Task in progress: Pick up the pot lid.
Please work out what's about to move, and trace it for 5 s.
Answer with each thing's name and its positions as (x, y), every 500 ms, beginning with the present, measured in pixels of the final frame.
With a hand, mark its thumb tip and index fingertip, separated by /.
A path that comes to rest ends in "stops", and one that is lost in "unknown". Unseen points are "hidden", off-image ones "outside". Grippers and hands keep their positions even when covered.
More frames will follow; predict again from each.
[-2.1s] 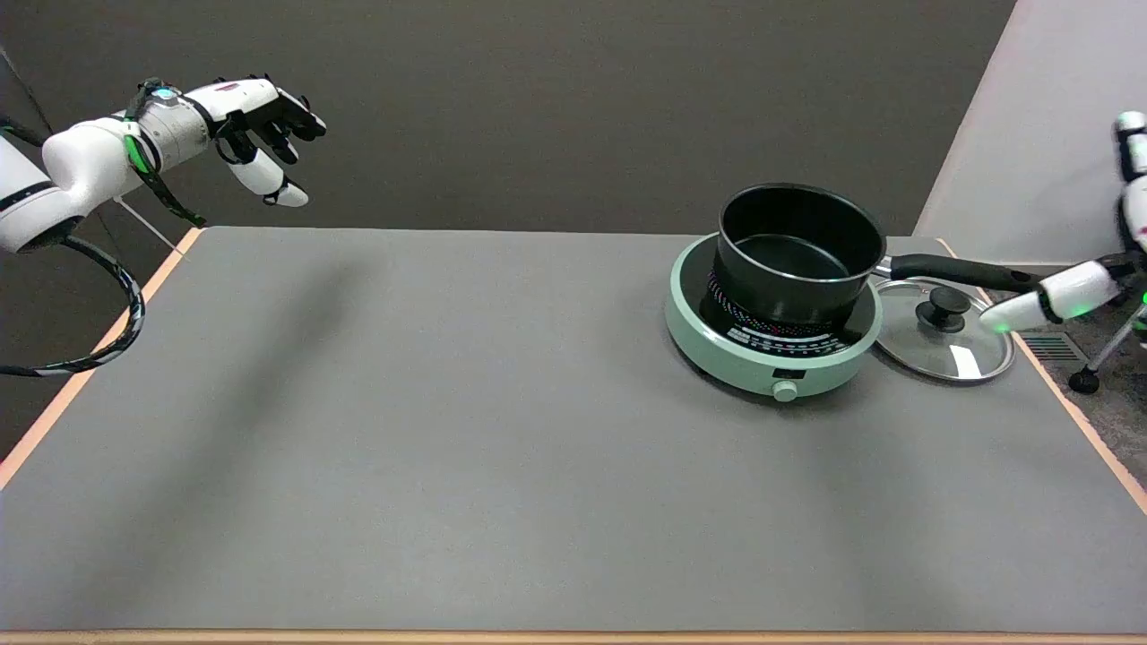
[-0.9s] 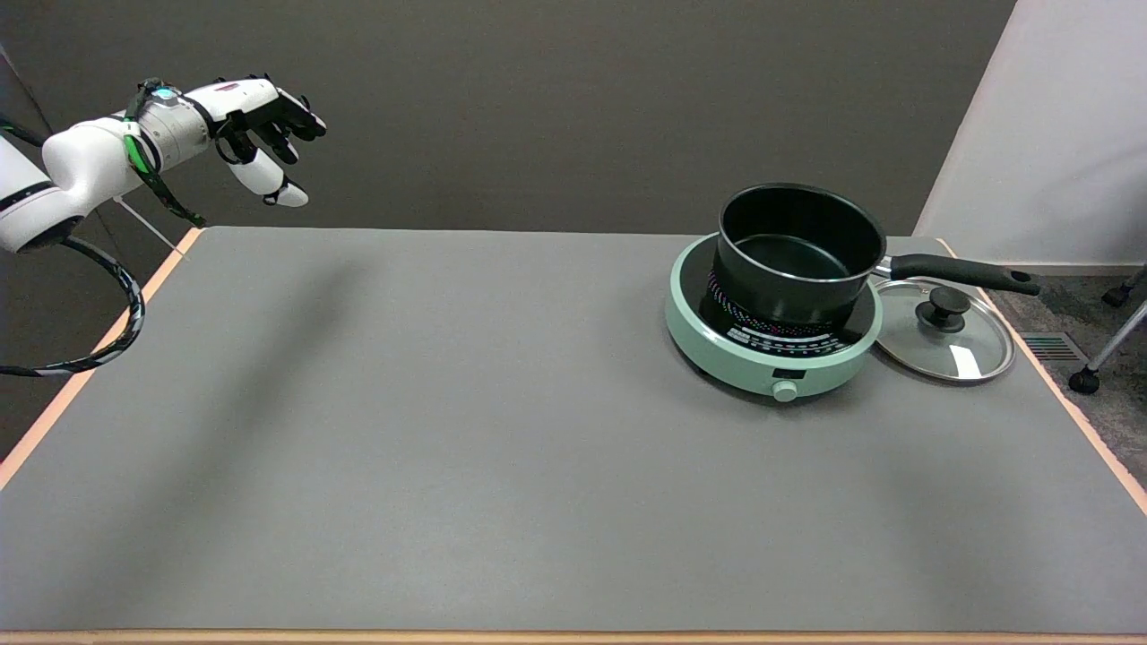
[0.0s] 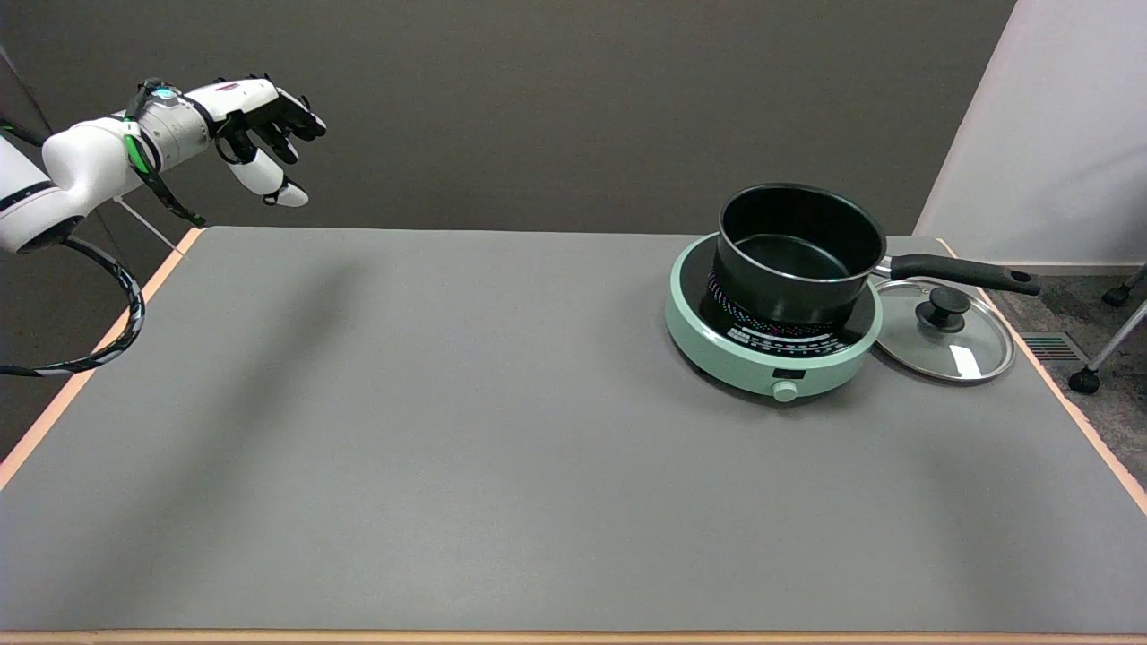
right robot hand: outside outside outside outside (1130, 226)/(1142, 149) (1089, 262)/(1115, 179) (1051, 289)/(1069, 199) (1026, 302)/(1038, 212) (1005, 311)/(1011, 224) (986, 320)/(988, 235) (977, 324)/(983, 244)

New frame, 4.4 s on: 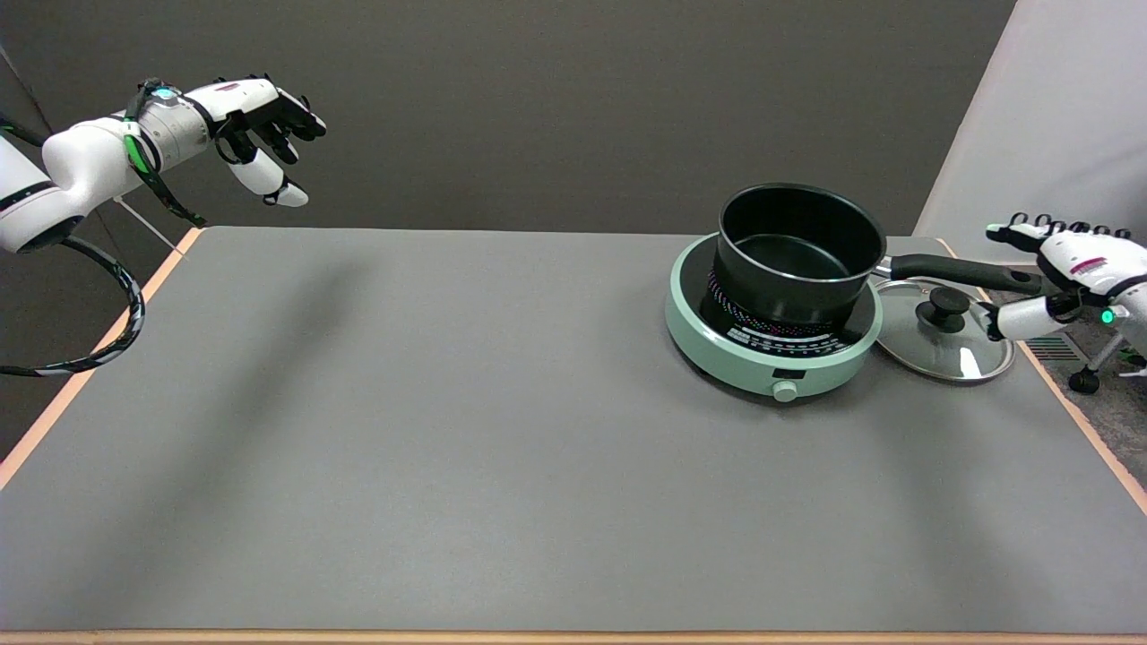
right robot hand: (987, 319)/(989, 233) (978, 323)/(984, 242) (970, 327)/(978, 251) (960, 331)/(971, 259) (949, 335)/(961, 266) (941, 337)/(954, 272) (941, 338)/(954, 274) (940, 340)/(952, 278) (932, 337)/(944, 279) (920, 330)/(929, 278) (924, 322)/(933, 279)

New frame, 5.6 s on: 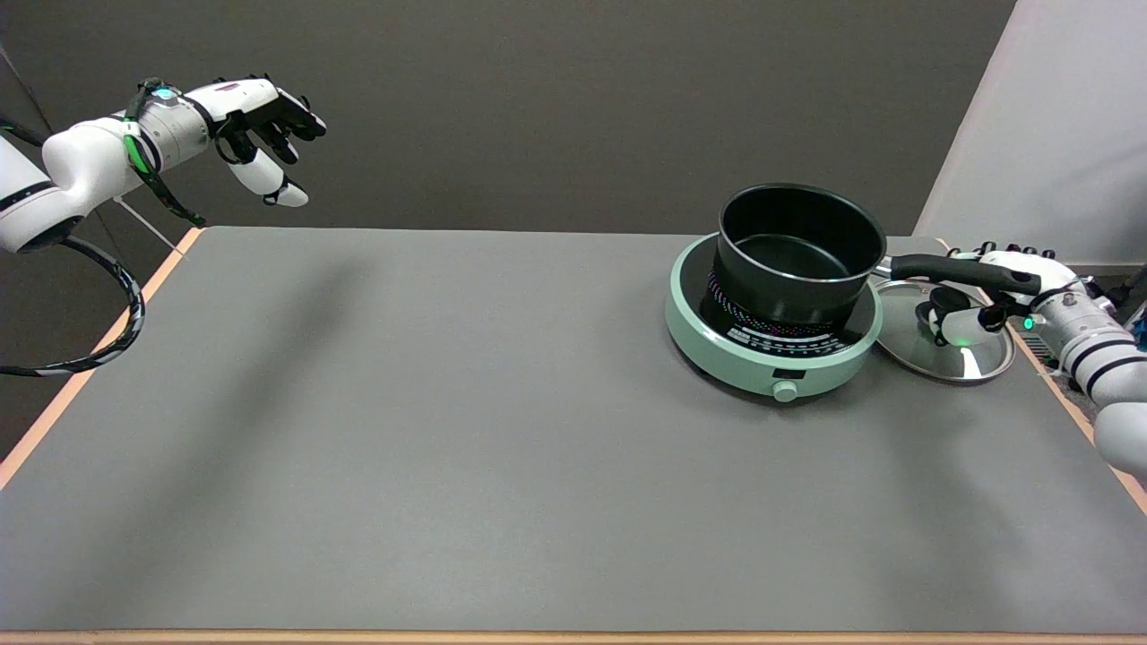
glass pot lid with black knob: (943, 330) (943, 330) (943, 330) (943, 331) (944, 333) (944, 332) (944, 332) (951, 328) (968, 321) (984, 313) (1008, 306)
right robot hand: (932, 317)/(941, 281) (931, 317)/(937, 288) (930, 317)/(935, 291) (931, 317)/(936, 293) (932, 317)/(937, 294) (932, 317)/(937, 294) (932, 317)/(937, 294) (939, 316)/(944, 292) (956, 314)/(962, 288) (973, 311)/(979, 285) (996, 307)/(1002, 279)

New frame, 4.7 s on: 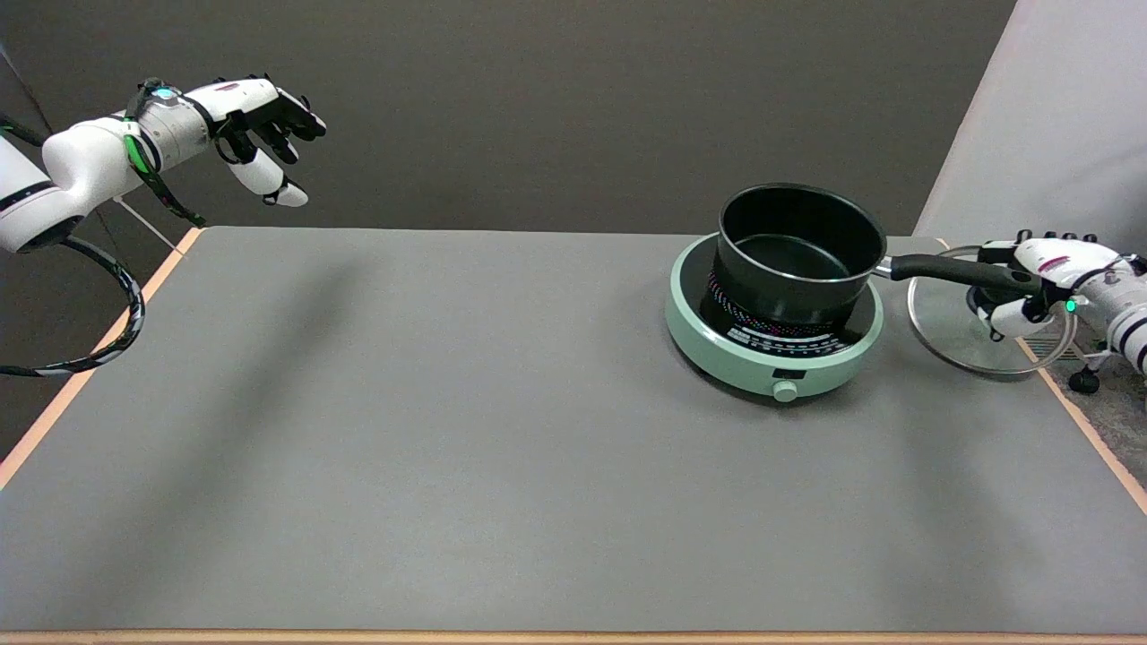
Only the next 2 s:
glass pot lid with black knob: (991, 310) (1020, 304) (1051, 269) (1084, 228) (1104, 202)
right robot hand: (980, 310)/(986, 283) (1007, 305)/(1013, 276) (1043, 275)/(1048, 244) (1081, 237)/(1087, 207) (1104, 215)/(1109, 185)

